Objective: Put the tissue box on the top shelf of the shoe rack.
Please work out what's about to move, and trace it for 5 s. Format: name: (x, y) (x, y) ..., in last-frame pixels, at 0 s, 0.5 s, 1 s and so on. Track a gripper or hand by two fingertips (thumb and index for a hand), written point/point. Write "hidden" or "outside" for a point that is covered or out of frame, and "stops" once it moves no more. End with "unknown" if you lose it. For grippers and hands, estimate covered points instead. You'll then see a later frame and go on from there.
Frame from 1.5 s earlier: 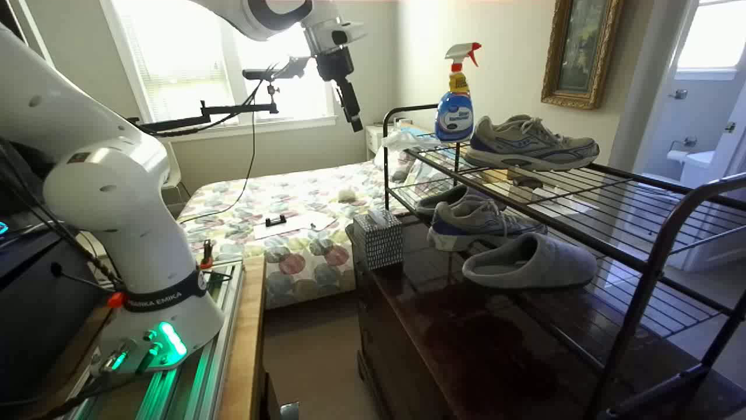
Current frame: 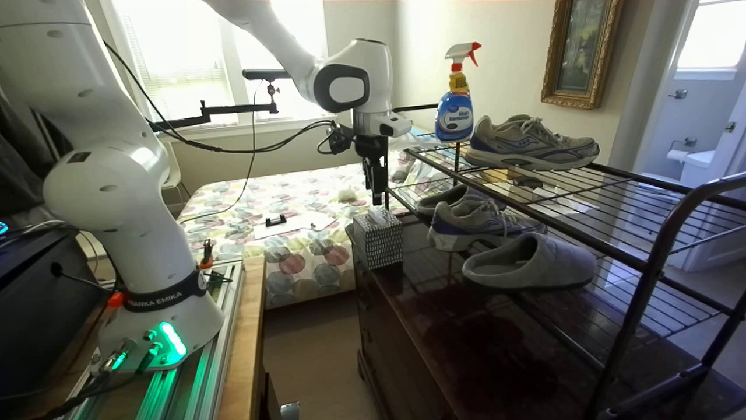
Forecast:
patterned tissue box: (378, 240) (378, 240) (378, 240) (377, 240) (377, 239) (377, 239) (377, 239) (377, 239) (378, 240) (379, 240) (363, 230)
gripper: (377, 205)/(370, 190) (387, 225)/(376, 207) (387, 236)/(376, 217) (387, 240)/(373, 219) (370, 232)/(356, 212) (367, 232)/(360, 213) (372, 241)/(372, 223) (374, 239)/(373, 222) (381, 242)/(377, 225) (385, 247)/(382, 238) (376, 242)/(375, 241)

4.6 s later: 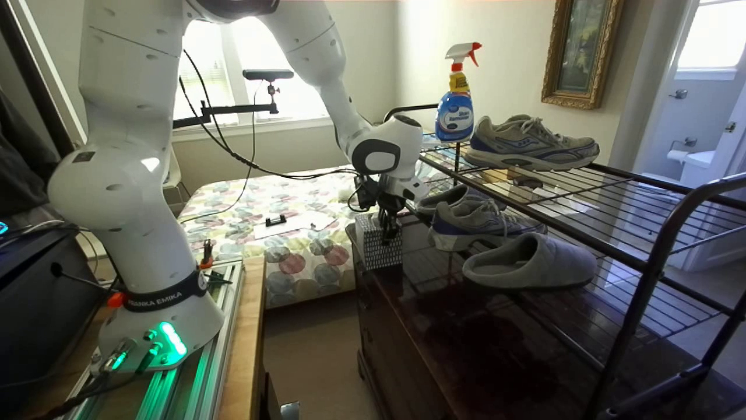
patterned tissue box: (379, 240) (360, 228) (341, 215) (324, 194) (327, 143) (336, 121) (344, 121) (368, 114) (393, 106) (416, 106) (437, 114)
human hand: outside outside outside outside outside outside outside outside outside (7, 153)/(15, 168) (18, 158)/(31, 174)
gripper: (385, 246)/(383, 238) (372, 241)/(372, 240) (345, 235)/(344, 234) (322, 203)/(322, 202) (328, 134)/(328, 133) (333, 123)/(334, 122) (334, 123)/(335, 122) (360, 107)/(360, 107) (394, 99)/(394, 99) (421, 103)/(421, 102) (443, 113)/(442, 112)

